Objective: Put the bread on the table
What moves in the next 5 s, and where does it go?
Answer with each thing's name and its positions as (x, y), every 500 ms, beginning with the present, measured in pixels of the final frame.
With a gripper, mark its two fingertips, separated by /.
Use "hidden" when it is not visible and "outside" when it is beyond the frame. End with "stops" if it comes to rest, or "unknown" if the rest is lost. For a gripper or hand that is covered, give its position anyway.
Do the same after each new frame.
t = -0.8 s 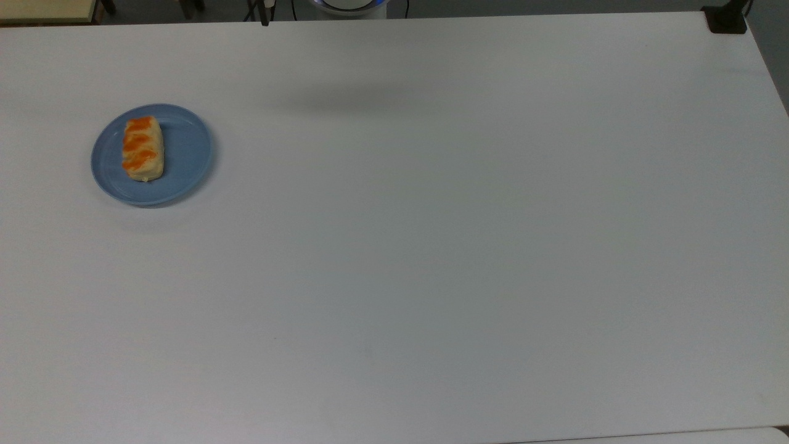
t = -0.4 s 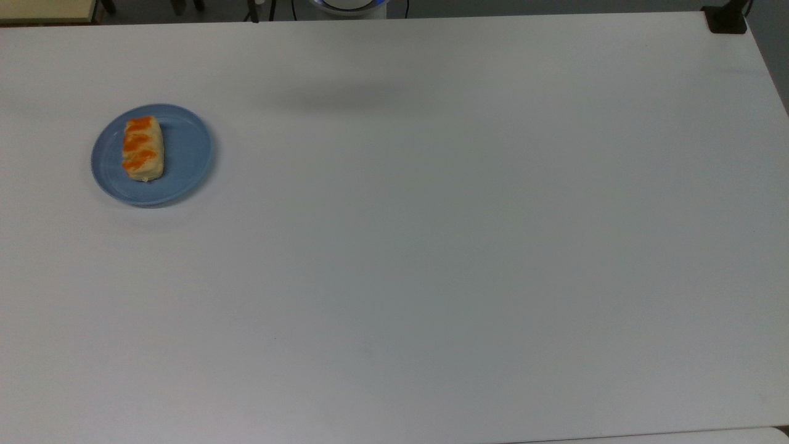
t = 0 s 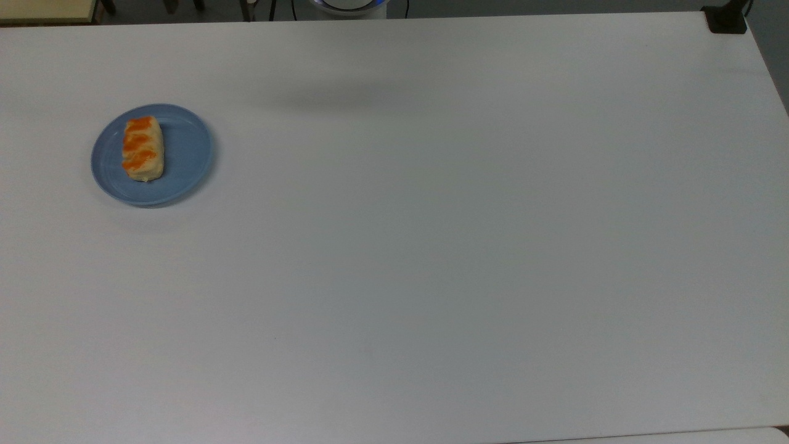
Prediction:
toasted bread roll: (143, 148) (143, 148) (143, 148) (143, 148) (142, 149) (139, 147) (167, 111) (283, 120) (327, 179) (335, 194) (337, 196)
gripper: (178, 10)/(248, 18) (111, 14)/(181, 19) (80, 66)/(142, 69) (102, 112)/(158, 113) (109, 136)/(159, 138) (129, 146)/(146, 146) (145, 101)/(162, 100) (277, 109)/(296, 109) (316, 168)/(334, 167) (316, 193)/(350, 193) (285, 165)/(342, 169)

